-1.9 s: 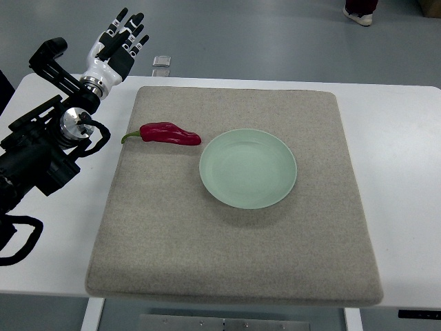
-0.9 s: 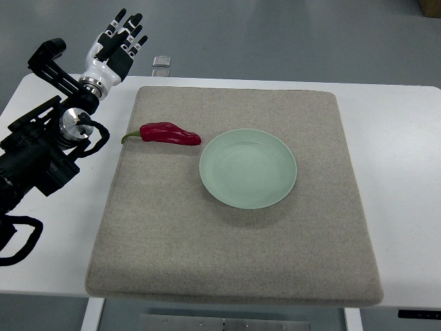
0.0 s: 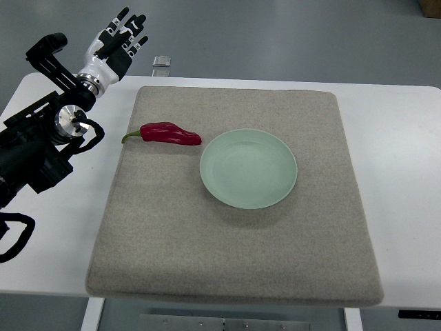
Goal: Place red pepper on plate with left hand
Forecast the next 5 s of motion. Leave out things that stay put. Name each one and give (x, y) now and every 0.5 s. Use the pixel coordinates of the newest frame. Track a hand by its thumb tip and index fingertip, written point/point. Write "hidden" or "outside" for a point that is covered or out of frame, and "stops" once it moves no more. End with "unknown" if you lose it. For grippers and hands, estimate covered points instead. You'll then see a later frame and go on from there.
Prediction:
red pepper: (166, 134) (166, 134) (166, 134) (166, 134) (166, 134) (166, 134) (166, 134) (165, 133) (183, 118) (214, 129) (231, 145)
black and white robot hand: (144, 17)/(127, 8) (172, 41)/(154, 17) (195, 90)/(191, 48) (189, 124)/(202, 79) (175, 144)/(201, 104) (177, 147)/(200, 117) (176, 143)/(193, 123) (175, 139)/(186, 129) (192, 125)/(204, 115) (221, 136)/(234, 126) (237, 149)/(253, 137)

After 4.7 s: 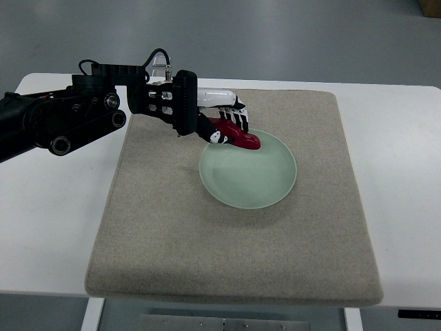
red pepper: (227, 134) (234, 152) (242, 169) stops
black and white robot hand: (232, 141)/(247, 131) (241, 154)/(258, 141) (249, 167)/(269, 151) (248, 167)/(272, 149) (221, 137)/(243, 110) (189, 105)/(200, 65) (162, 54)/(147, 23) (144, 26)/(115, 6) (144, 24)/(122, 15) (148, 23)/(131, 15) (146, 18)/(129, 11)

